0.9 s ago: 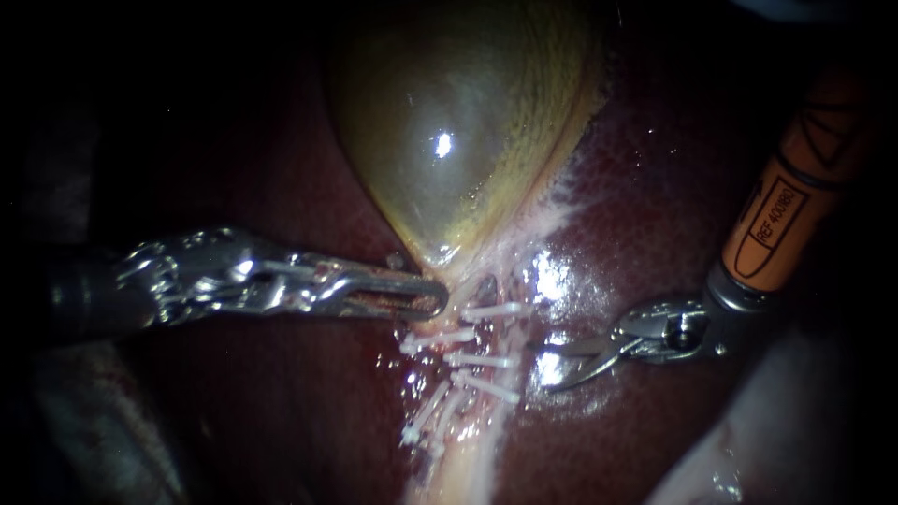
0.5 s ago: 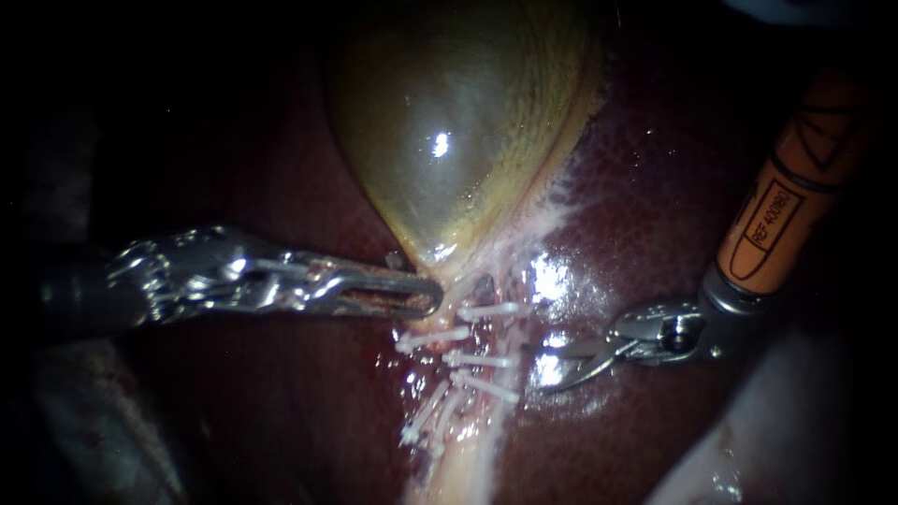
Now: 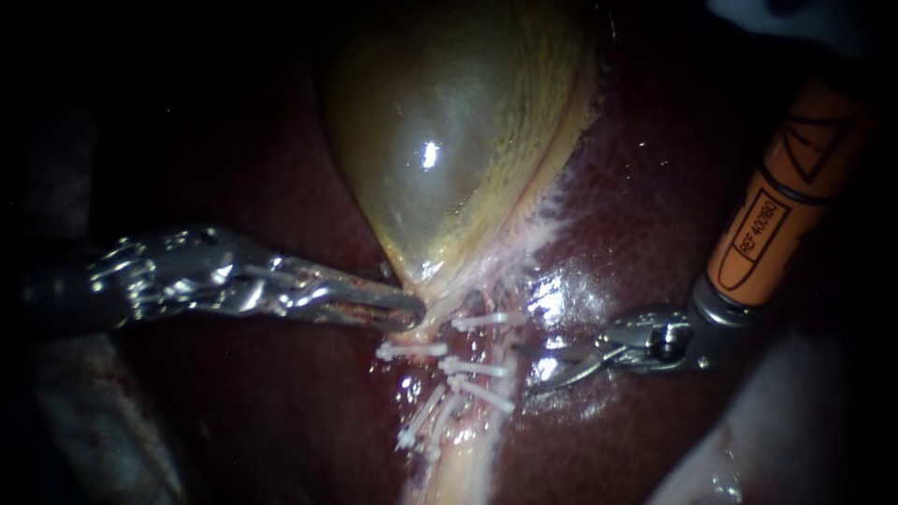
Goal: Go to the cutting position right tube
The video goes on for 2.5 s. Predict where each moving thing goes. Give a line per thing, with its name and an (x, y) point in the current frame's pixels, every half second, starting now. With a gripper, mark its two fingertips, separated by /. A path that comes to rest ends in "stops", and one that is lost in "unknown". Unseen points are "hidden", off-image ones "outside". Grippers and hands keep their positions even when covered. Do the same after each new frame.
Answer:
white surgical clip: (411, 351) (394, 343) (391, 345) stops
right gripper: (523, 353)/(525, 396) (515, 350)/(515, 390) (501, 348)/(498, 386) (488, 346)/(483, 382) (477, 346)/(469, 380) (469, 346)/(457, 376)

